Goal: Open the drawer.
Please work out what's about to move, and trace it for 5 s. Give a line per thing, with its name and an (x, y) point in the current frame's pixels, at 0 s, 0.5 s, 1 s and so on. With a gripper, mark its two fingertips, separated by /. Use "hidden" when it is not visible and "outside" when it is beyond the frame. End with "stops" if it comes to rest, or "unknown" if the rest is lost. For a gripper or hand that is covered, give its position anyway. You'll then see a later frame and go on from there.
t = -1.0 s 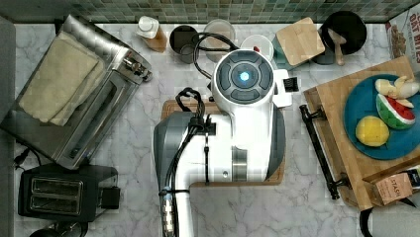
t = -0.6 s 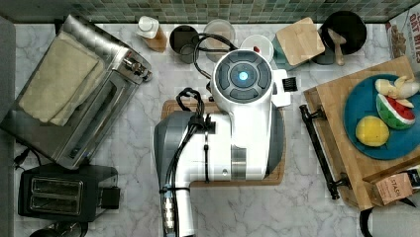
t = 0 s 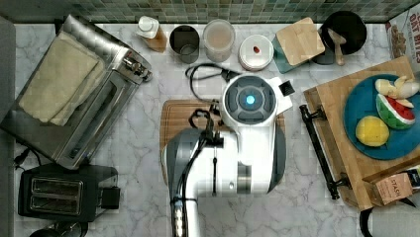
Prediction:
gripper: (258, 124)/(226, 113) (272, 133)/(239, 136) (309, 135)/(277, 141) (333, 140)/(303, 149) (338, 140)/(308, 150) (342, 139)/(313, 149) (336, 142)/(307, 150) (332, 140)/(303, 146) (327, 142)/(299, 147) (323, 142)/(295, 147) (320, 145)/(293, 152)

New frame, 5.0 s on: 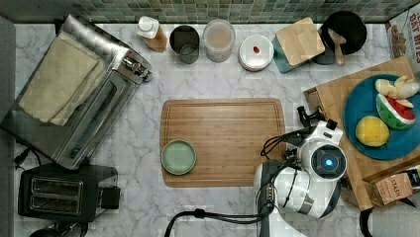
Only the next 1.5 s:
wooden drawer with black handle: (360, 136) (339, 145) (320, 153) (304, 159)
gripper: (320, 145)/(293, 152) (293, 152)/(267, 160) (264, 160)/(238, 164) (251, 165)/(225, 170)

